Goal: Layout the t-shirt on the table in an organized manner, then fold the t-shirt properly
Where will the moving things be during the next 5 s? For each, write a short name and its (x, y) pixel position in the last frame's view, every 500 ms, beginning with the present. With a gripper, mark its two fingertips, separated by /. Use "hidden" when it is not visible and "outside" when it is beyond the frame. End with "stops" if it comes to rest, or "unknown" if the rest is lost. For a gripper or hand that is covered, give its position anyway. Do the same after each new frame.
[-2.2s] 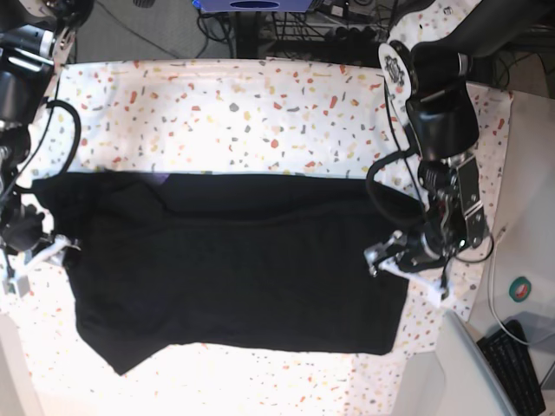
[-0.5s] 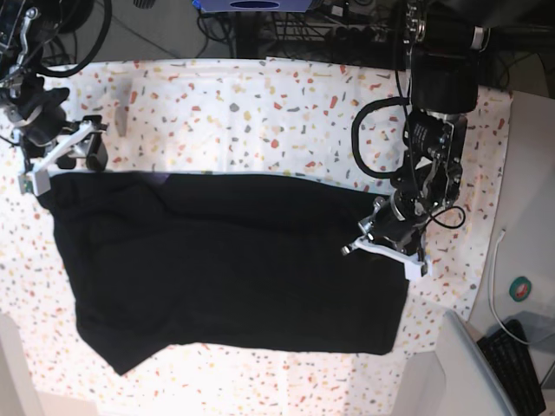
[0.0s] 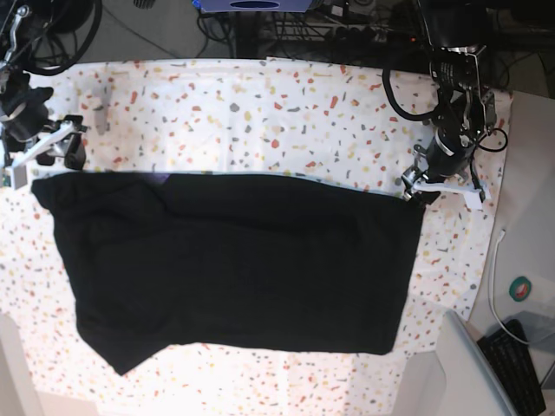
black t-shirt: (229, 263) (232, 261) (236, 259) (238, 257) (238, 257) (238, 257) (238, 257) (234, 247) (219, 299) (173, 379) (109, 357)
robot's left gripper: (430, 192)/(416, 206) (427, 204)/(403, 231) (417, 192)/(417, 193) (419, 189)/(419, 189) (429, 182)/(413, 201) (453, 177)/(440, 198) (436, 195)/(421, 215) (436, 186)/(435, 188) (447, 316)/(446, 317) outside (399, 399)/(398, 400)
robot's right gripper: (75, 173)/(51, 168) (81, 162)/(59, 156) (66, 170)/(53, 152) (65, 196)/(55, 176) (67, 189)/(60, 176) (68, 191)/(60, 174) (69, 192)/(60, 174) (55, 170)/(55, 169) (8, 275)/(8, 274) outside outside

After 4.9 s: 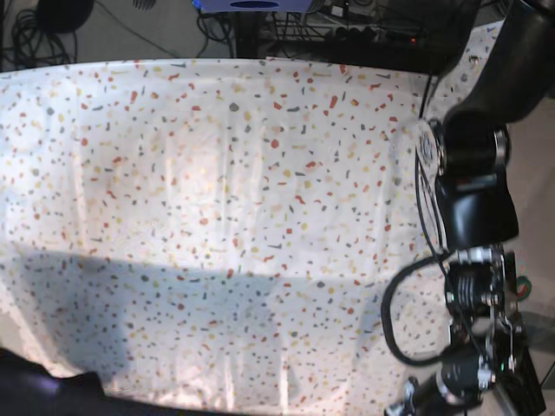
black t-shirt: (61, 399) (211, 245) (220, 194) (225, 184) (225, 182) (225, 182) (227, 182) (230, 180) (233, 179) stops
robot's left gripper: outside (417, 197)/(416, 198) (443, 152)/(442, 153) (448, 129)/(440, 136) (515, 137)/(503, 152) (518, 135)/(505, 150) (515, 129)/(503, 144) (515, 132)/(503, 147) (513, 131)/(501, 146) stops
robot's right gripper: outside (16, 168)/(15, 167) (36, 116)/(35, 116) (42, 105)/(33, 98) (4, 141)/outside (53, 230)/(29, 221) (43, 218)/(42, 218) (48, 211)/(46, 211) (84, 170)/(82, 170) (72, 245)/(52, 234) (81, 244)/(63, 230)

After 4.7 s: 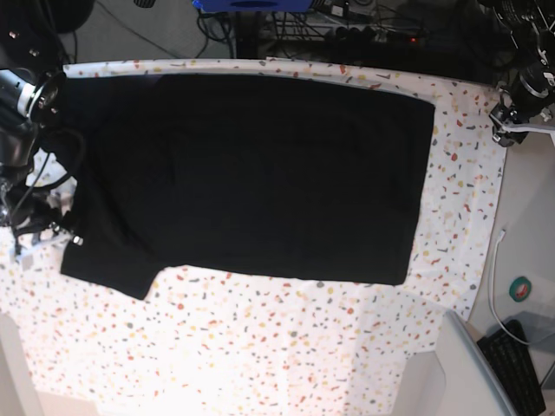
black t-shirt: (235, 179) (235, 179) (235, 179) (234, 177) (234, 177) (238, 166) (234, 151) (237, 158) (238, 162) stops
robot's left gripper: (515, 128)/(503, 143) (515, 128)/(503, 143) (505, 176)/(492, 190) (435, 241)/(419, 252) (422, 227)/(406, 238) (424, 213)/(424, 213) (430, 164)/(429, 165) (471, 190)/(448, 217) (446, 246)/(418, 267) (429, 255)/(397, 268) (410, 257)/(409, 258)
robot's right gripper: (76, 241)/(57, 228) (82, 242)/(69, 232) (74, 237)/(73, 237) (64, 252)/(64, 252) (60, 246)/(60, 246) (60, 246)/(60, 246) (61, 245)/(60, 245) stops

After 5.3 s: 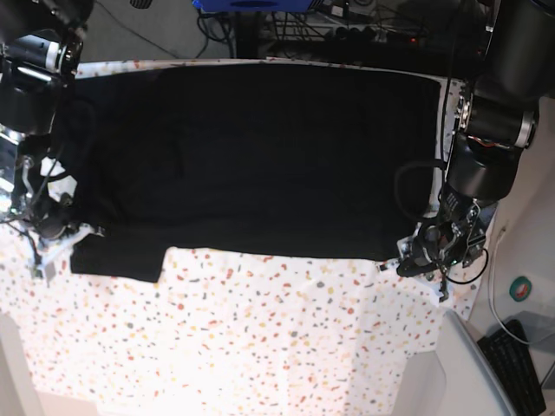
black t-shirt: (240, 164) (238, 172) (237, 175) (236, 168) (237, 155) (239, 141) (241, 133) (242, 128) stops
robot's left gripper: (406, 261)/(404, 261) (424, 276)/(423, 277) (425, 265)/(423, 266) (447, 245)/(445, 246) (446, 206)/(445, 207) (441, 158)/(440, 159) (446, 152)/(444, 153) (443, 144)/(441, 144) (506, 159)/(480, 174) (425, 149)/(425, 149) (443, 155)/(443, 155)
robot's right gripper: (79, 247)/(78, 247) (69, 287)/(69, 287) (75, 298)/(75, 298) (77, 269)/(77, 269) (63, 231)/(62, 231) (68, 173)/(67, 173) (75, 157)/(75, 157) (68, 146)/(68, 146) (65, 160)/(38, 160) (63, 182)/(63, 182) (37, 188)/(37, 188)

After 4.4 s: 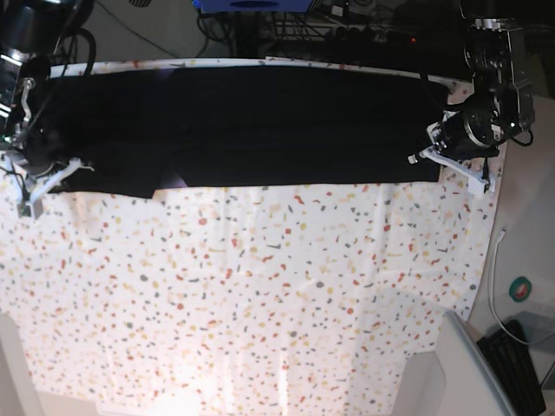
black t-shirt: (242, 127) (242, 127) (242, 127) (242, 127) (242, 127) (242, 127) (242, 127) (242, 128) (243, 128) (239, 176) (232, 179)
robot's left gripper: (423, 158)/(423, 158) (437, 144)/(437, 144) (486, 157)/(486, 157) (495, 150)/(495, 150) (493, 144)/(493, 144) (494, 147)/(494, 147) (494, 158)/(494, 158) (466, 163)/(444, 180) (406, 145)/(406, 145) (407, 191)/(406, 191) (467, 222)/(467, 222)
robot's right gripper: (64, 191)/(64, 191) (44, 178)/(44, 178) (134, 208)/(102, 212) (155, 208)/(125, 211) (139, 192)/(138, 192) (140, 142)/(139, 142) (157, 128)/(149, 129) (120, 157)/(111, 158) (78, 148)/(78, 148) (79, 199)/(79, 199) (52, 210)/(52, 210)

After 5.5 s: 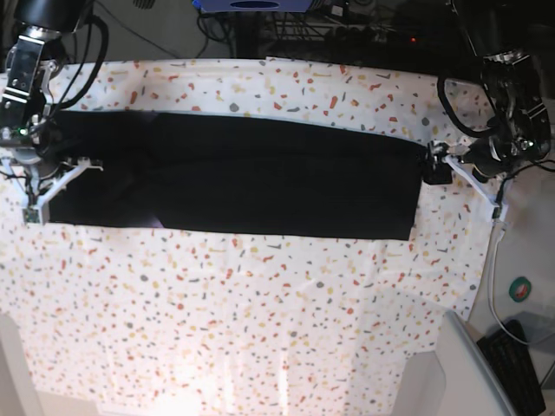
black t-shirt: (229, 175) (229, 175) (246, 173) (260, 170) (222, 169) stops
robot's left gripper: (473, 181)/(428, 182) (427, 182)/(389, 182) (403, 183)/(401, 183) (446, 190)/(443, 190) (322, 177)/(319, 176) (302, 170)/(299, 169) (307, 193)/(303, 192) (289, 186)/(286, 185) (289, 185)/(286, 184) (255, 171)/(219, 154) (453, 166)/(453, 166)
robot's right gripper: (61, 197)/(61, 197) (62, 194)/(62, 194) (72, 187)/(72, 187) (73, 174)/(73, 174) (72, 174)/(72, 174) (75, 173)/(75, 173) (75, 173)/(75, 173) (75, 173)/(75, 173) (75, 174)/(75, 174) (76, 174)/(76, 174) (75, 180)/(71, 179)

